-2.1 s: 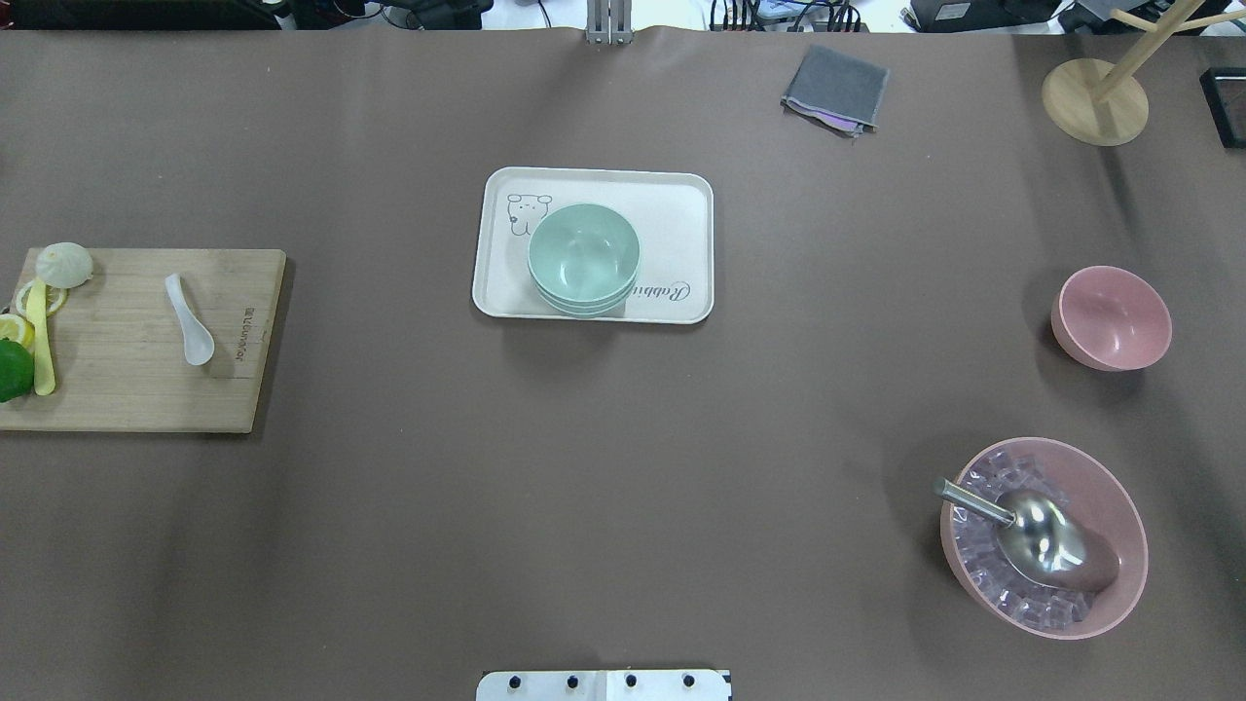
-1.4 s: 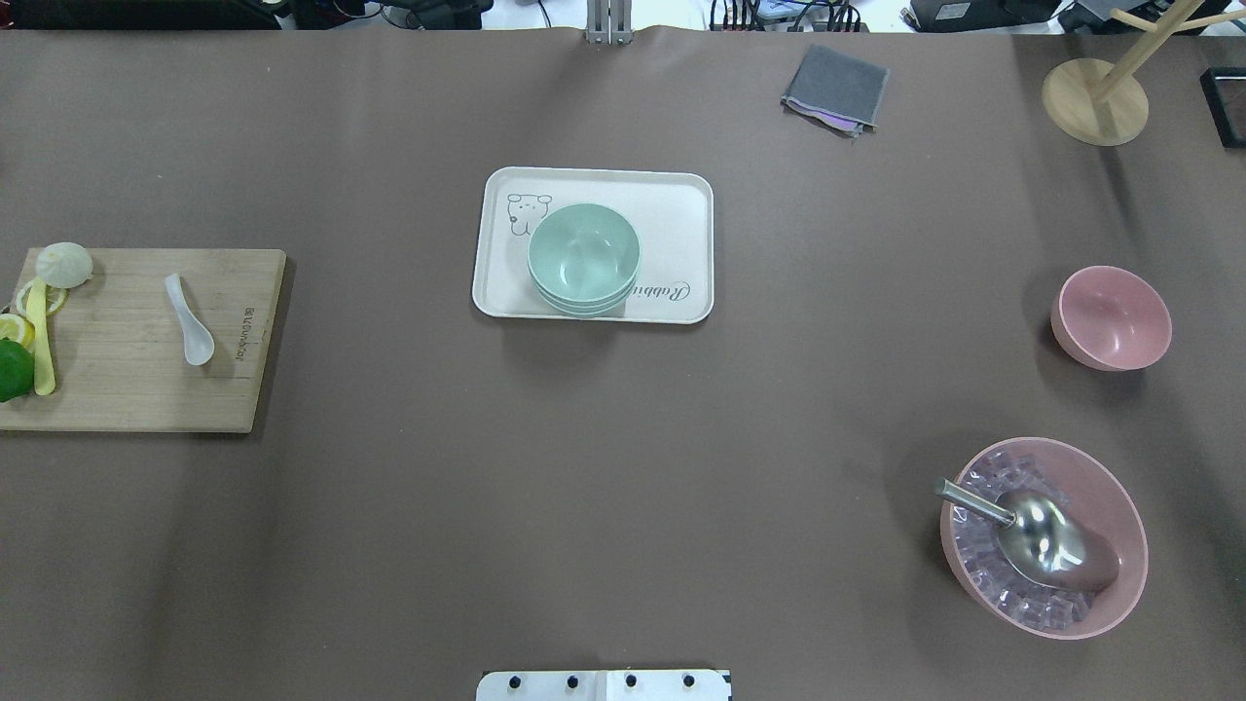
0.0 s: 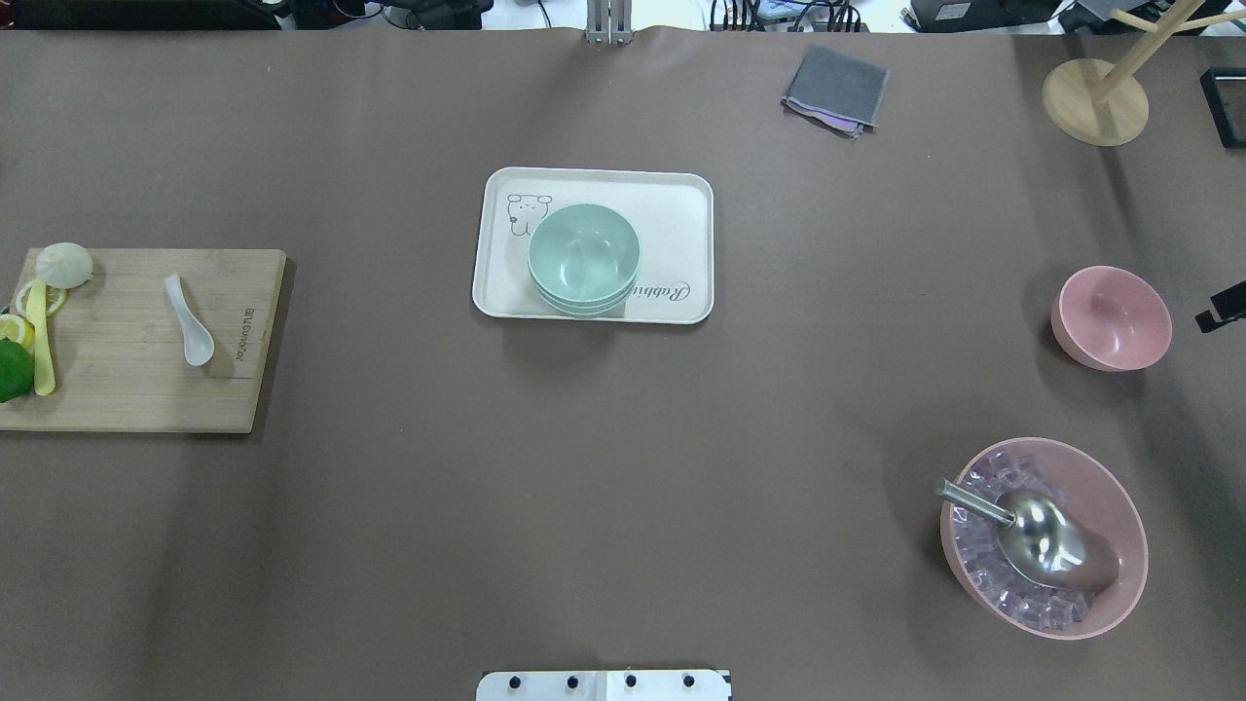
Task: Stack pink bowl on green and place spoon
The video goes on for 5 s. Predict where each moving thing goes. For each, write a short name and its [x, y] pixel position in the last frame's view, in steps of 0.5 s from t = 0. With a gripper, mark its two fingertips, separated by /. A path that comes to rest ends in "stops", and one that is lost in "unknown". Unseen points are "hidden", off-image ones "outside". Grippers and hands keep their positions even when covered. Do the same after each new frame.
small pink bowl: [1112, 317] [1112, 317] [1111, 317] [1102, 312] [1011, 248] [831, 162] [680, 199] [573, 230] [582, 244] stops
robot's left gripper: outside outside outside outside outside outside outside/[26, 287] outside/[33, 285] outside/[51, 285] [95, 305]/[167, 284] [162, 319]/[219, 302]
robot's right gripper: [1204, 326]/outside [1157, 316]/[1218, 314] [1136, 305]/[1182, 305] [1139, 313]/[1147, 314] [1074, 258]/[1078, 258] [852, 179]/[856, 181] [666, 225]/[670, 227] [628, 257]/[632, 259] [630, 261]/[636, 264] [617, 199]/[679, 231] [659, 184]/[729, 222]

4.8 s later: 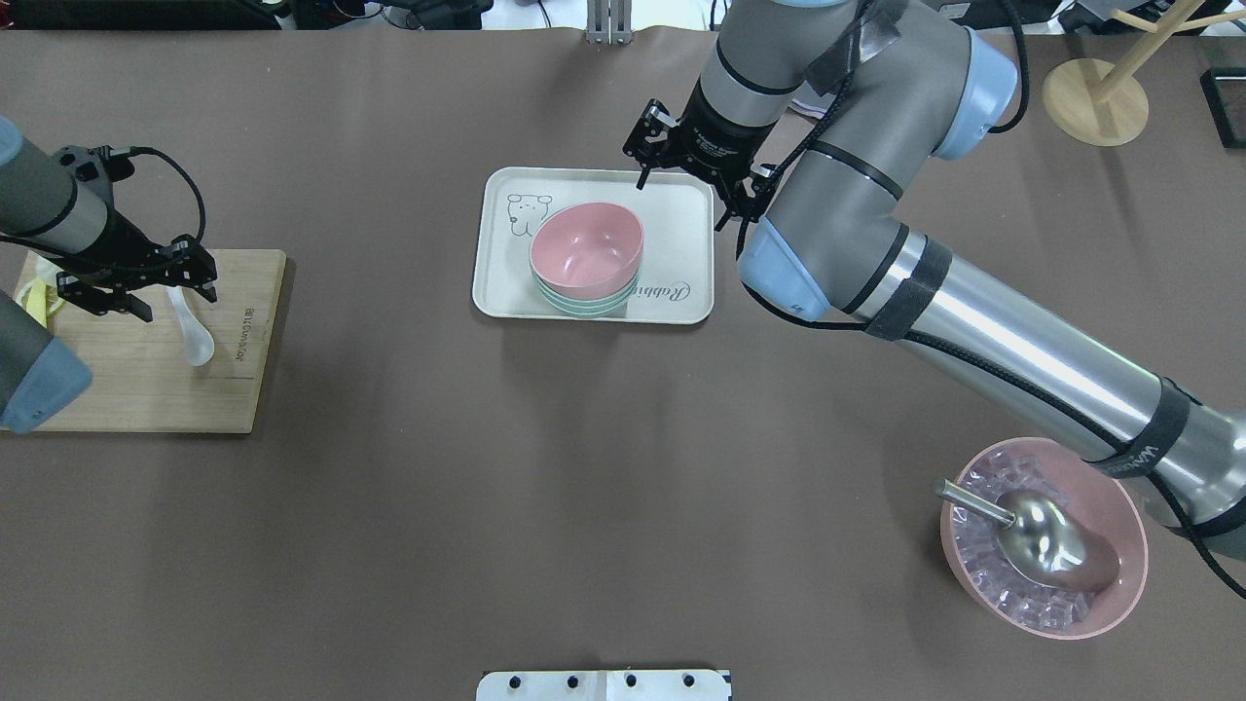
white ceramic spoon: [191, 323] [191, 323] [197, 322] [293, 276] [464, 237] [519, 231] [542, 232] [566, 233] stops
robot's left gripper: [147, 314]/[213, 295] [169, 321]/[212, 309] [191, 315]/[205, 311] [287, 262]/[300, 258] [453, 228]/[466, 222] [551, 214]/[564, 208] [533, 222]/[572, 203] [284, 252]/[368, 235] outside/[41, 253] outside outside
robot's right gripper: [644, 186]/[714, 223] [666, 186]/[737, 224] [682, 184]/[752, 222] [788, 164]/[859, 203] [1005, 207]/[1080, 227] [1093, 255]/[1170, 263] [1110, 268]/[1187, 276] [1157, 269]/[1232, 268] outside outside outside

